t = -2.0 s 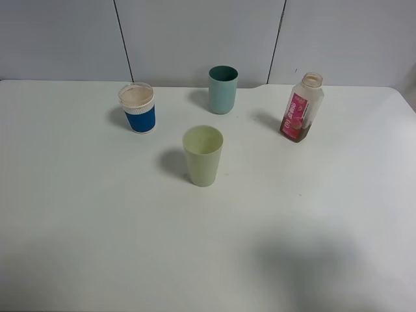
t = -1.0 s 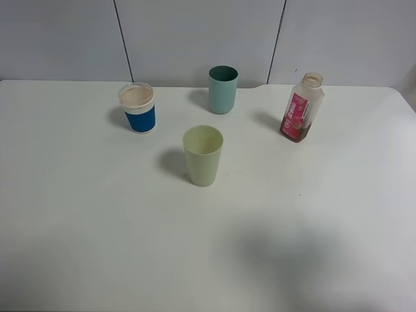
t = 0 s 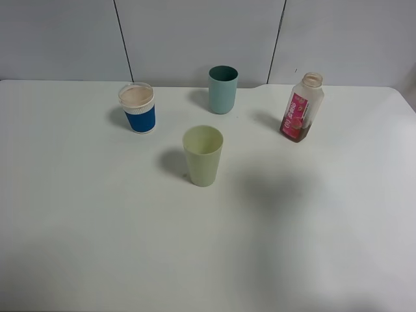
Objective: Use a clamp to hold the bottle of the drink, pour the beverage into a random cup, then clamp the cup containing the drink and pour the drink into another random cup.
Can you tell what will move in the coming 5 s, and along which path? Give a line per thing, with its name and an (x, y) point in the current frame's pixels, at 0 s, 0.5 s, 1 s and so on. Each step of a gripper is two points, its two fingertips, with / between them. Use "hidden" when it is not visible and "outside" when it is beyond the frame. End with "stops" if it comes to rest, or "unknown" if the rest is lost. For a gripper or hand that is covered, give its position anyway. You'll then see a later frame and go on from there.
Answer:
black robot gripper: outside outside outside outside outside outside outside outside (336, 115)/(361, 101) (310, 129)/(343, 107) (295, 133)/(325, 108)

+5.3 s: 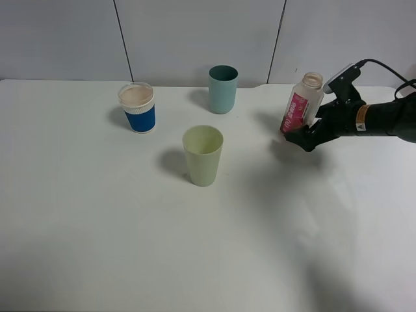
clear drink bottle with pink label: (302, 108) (300, 106) (298, 104) (295, 103) (286, 91) (266, 88) (245, 89) (235, 91) (234, 87) (246, 80) (245, 85)
black robot gripper: (285, 136)/(313, 109) (284, 130)/(308, 109) (282, 124)/(302, 108) (281, 119)/(297, 108) (271, 108)/(288, 98) (254, 107)/(271, 96) (235, 110)/(252, 98) (230, 112)/(246, 98) (231, 108)/(246, 92) (246, 97)/(257, 81) (248, 101)/(257, 81)

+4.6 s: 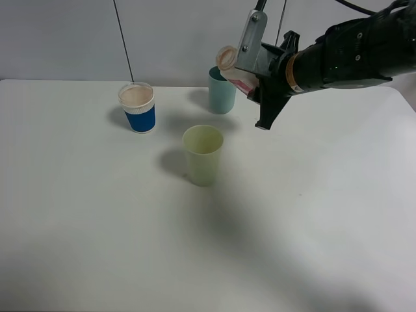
clear drink bottle with pink label: (248, 79) (245, 86) (242, 92) (241, 90) (247, 99) (252, 106) (252, 103) (251, 101) (249, 100) stops
black robot gripper: (248, 96)/(259, 79) (248, 102)/(256, 82) (246, 108)/(253, 84) (245, 107)/(251, 82) (255, 114)/(257, 89) (262, 121)/(261, 95) (264, 119)/(260, 92) (265, 116)/(258, 90) (264, 114)/(255, 88) stops

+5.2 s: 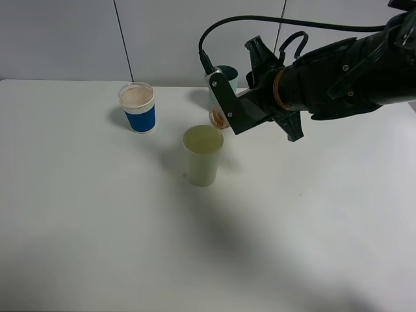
clear drink bottle with pink label: (248, 99) (248, 99) (245, 98) (228, 94) (229, 92) (230, 91) (230, 90) (231, 88) (231, 86) (228, 84) (226, 84)
black robot gripper: (264, 112)/(254, 87) (264, 112)/(254, 87) (260, 112)/(250, 86) (243, 107)/(233, 82) (244, 105)/(233, 80) (245, 103)/(233, 79) (246, 101)/(233, 78) (247, 99)/(233, 76) (248, 95)/(232, 73) (246, 92)/(229, 72) (244, 91)/(226, 71)

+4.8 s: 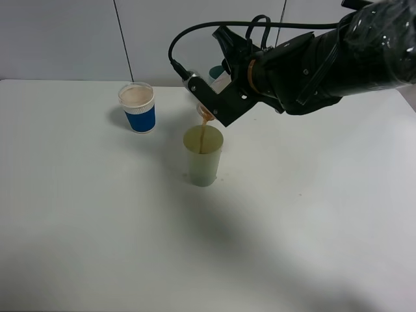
clear drink bottle with pink label: (226, 84) (226, 84) (225, 84) (222, 83) (220, 83) (218, 84) (216, 85) (214, 85) (214, 83) (217, 84) (223, 83)
black robot gripper: (244, 91)/(226, 71) (244, 91)/(226, 71) (242, 92)/(225, 72) (239, 90)/(222, 70) (238, 89)/(219, 70) (236, 89)/(217, 71) (234, 90)/(215, 71) (231, 90)/(213, 72) (229, 91)/(215, 69) (228, 99)/(224, 74) (224, 103)/(234, 79)

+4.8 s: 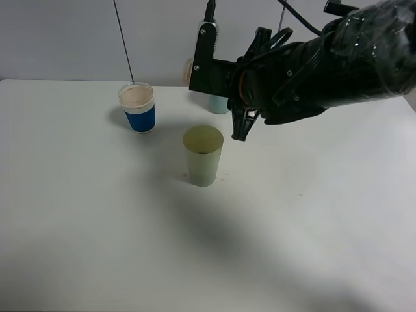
clear drink bottle with pink label: (221, 83) (226, 83) (235, 77) (241, 74) (247, 81) (276, 88) (293, 87) (298, 94) (299, 103) (302, 106) (306, 110)
black robot gripper: (228, 103)/(232, 77) (217, 103)/(240, 83) (226, 95)/(249, 79) (230, 93)/(255, 80) (230, 105)/(259, 93) (257, 108)/(287, 99) (273, 105)/(303, 101) (280, 109)/(310, 107) (281, 115)/(310, 114) (283, 116)/(311, 118) (286, 120)/(314, 122)

